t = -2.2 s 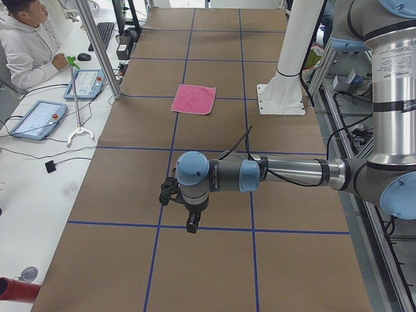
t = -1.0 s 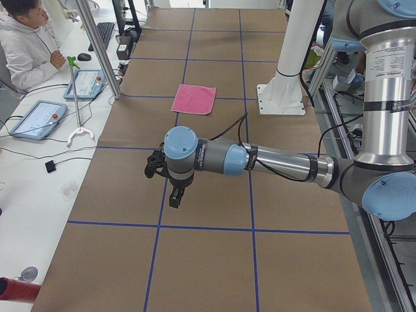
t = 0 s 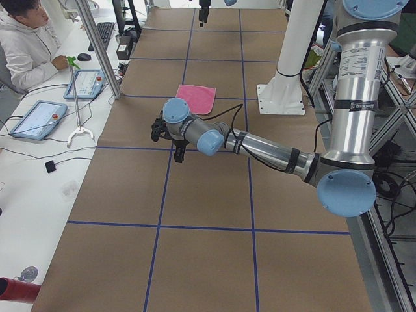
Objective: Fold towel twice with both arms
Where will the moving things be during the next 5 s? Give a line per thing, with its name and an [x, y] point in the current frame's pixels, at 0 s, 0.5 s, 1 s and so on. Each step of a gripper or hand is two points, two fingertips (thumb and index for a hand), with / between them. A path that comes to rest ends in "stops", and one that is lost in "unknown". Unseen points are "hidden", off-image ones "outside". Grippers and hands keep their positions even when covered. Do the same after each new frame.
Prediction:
hand on the left: [64, 57]/[68, 60] [56, 49]/[61, 52] [48, 41]/[53, 43] [39, 33]/[44, 33] [30, 24]/[33, 20] [29, 22]/[31, 18] [30, 22]/[31, 17] [30, 21]/[31, 16] [30, 20]/[31, 15] [31, 20]/[34, 16] [34, 20]/[39, 19]
robot's left gripper: [181, 159]/[186, 140] [189, 136]/[188, 119] [198, 120]/[194, 105] [204, 113]/[200, 99] [206, 113]/[203, 104] [206, 113]/[204, 107] [208, 114]/[206, 108] [210, 115]/[208, 109] [209, 112]/[209, 111] stops
robot's right gripper: [203, 28]/[207, 23] [204, 43]/[210, 39] [207, 56]/[215, 52] [209, 60]/[216, 56] [210, 61]/[217, 57] [210, 61]/[217, 57] [210, 62]/[217, 58] [210, 62]/[217, 58] [210, 62]/[217, 58] [212, 64]/[219, 60] [216, 73]/[222, 68]

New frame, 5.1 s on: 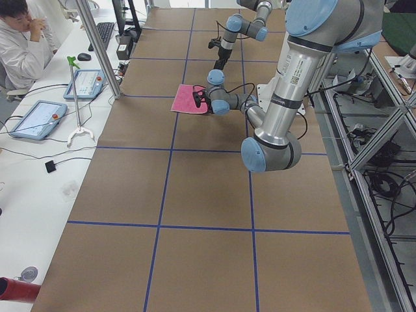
hand on the left: [34, 20]/[41, 19] [32, 20]/[37, 18] [31, 21]/[35, 18] [33, 22]/[37, 20] [34, 23]/[40, 22] [32, 23]/[34, 20] [31, 22]/[32, 18] stops
robot's right gripper: [216, 76]/[222, 71] [215, 84]/[220, 79] [215, 86]/[218, 83] [215, 87]/[218, 85] [213, 89]/[216, 86] [213, 89]/[217, 87] [214, 90]/[218, 87] [215, 90]/[217, 88] [216, 89]/[217, 88] [216, 88]/[216, 88] [217, 80]/[217, 80]

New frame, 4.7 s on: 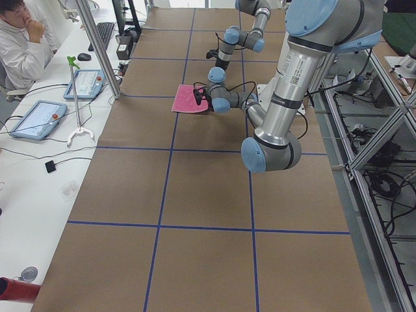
hand on the left: [30, 22]/[32, 19] [26, 22]/[29, 18] [22, 21]/[25, 17] [21, 20]/[25, 15] [21, 19]/[25, 14] stops
robot's left gripper: [210, 108]/[210, 108] [214, 100]/[214, 100] [218, 95]/[218, 95] [216, 98]/[216, 98] [209, 97]/[209, 97] [203, 98]/[202, 97] [200, 100]/[200, 100] [198, 100]/[198, 99] [195, 101]/[195, 101] [193, 102]/[193, 102] [191, 104]/[191, 103]
robot's right gripper: [215, 85]/[216, 85] [218, 77]/[218, 77] [222, 73]/[222, 73] [218, 75]/[218, 75] [211, 75]/[211, 75] [207, 75]/[207, 74] [204, 75]/[204, 75] [201, 76]/[201, 76] [198, 78]/[199, 78] stops

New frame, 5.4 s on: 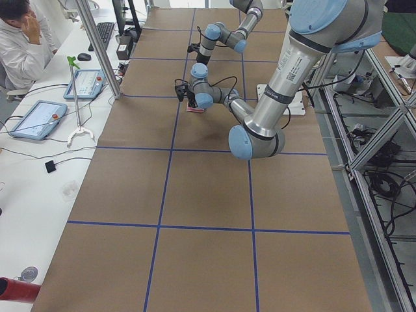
hand on the left: [23, 19]/[28, 13] [23, 19]/[27, 13] [20, 20]/[24, 14] [16, 21]/[19, 15] [13, 21]/[15, 15] [16, 20]/[19, 15] [19, 20]/[22, 15] [23, 20]/[26, 16] [28, 21]/[30, 17] stops
robot's left gripper: [190, 105]/[190, 105] [189, 106]/[187, 99] [194, 108]/[190, 95] [199, 112]/[196, 98] [205, 112]/[202, 101] [206, 111]/[204, 104] [206, 111]/[204, 105] [205, 111]/[204, 106] stops
robot's right gripper: [196, 79]/[196, 79] [191, 78]/[196, 75] [189, 72]/[195, 66] [188, 59]/[192, 53] [189, 47]/[190, 41] [190, 43]/[190, 37] stops

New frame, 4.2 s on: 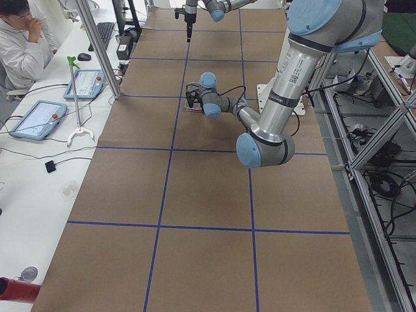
robot's left gripper: [204, 111]/[202, 106] [204, 112]/[202, 108] [203, 110]/[203, 110] [201, 109]/[201, 109] [202, 115]/[202, 115] [202, 119]/[202, 119] [200, 109]/[200, 109] [202, 96]/[202, 96] [201, 90]/[201, 90] [204, 89]/[204, 89] [206, 88]/[206, 88]

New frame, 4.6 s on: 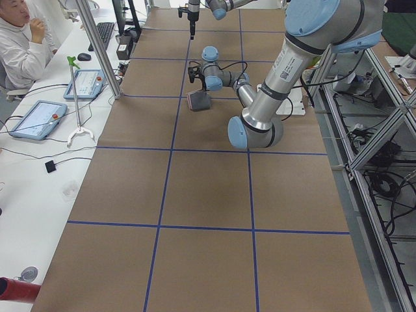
hand on the left: [32, 22]/[36, 19] [32, 22]/[36, 19] [33, 22]/[37, 19] [33, 22]/[37, 19] [37, 25]/[41, 23] [41, 28]/[46, 26] [46, 33]/[51, 33] [51, 41]/[56, 43] [57, 48]/[61, 52] [60, 53]/[65, 59] [61, 54]/[66, 59]
hand on the right: outside outside outside outside outside outside outside outside outside [66, 34]/[71, 37] [79, 29]/[86, 31]
robot's left gripper: [204, 89]/[204, 89] [207, 88]/[207, 88] [208, 90]/[208, 86] [206, 92]/[204, 80] [202, 102]/[203, 90] [191, 128]/[197, 115] [181, 168]/[191, 152] [189, 211]/[199, 191] [201, 227]/[209, 205] [200, 226]/[208, 204] [198, 223]/[206, 201]
robot's right gripper: [193, 40]/[193, 34] [193, 40]/[193, 34] [193, 40]/[193, 34] [193, 39]/[192, 33] [195, 28]/[193, 21] [203, 9]/[200, 3] [212, 1]/outside stops

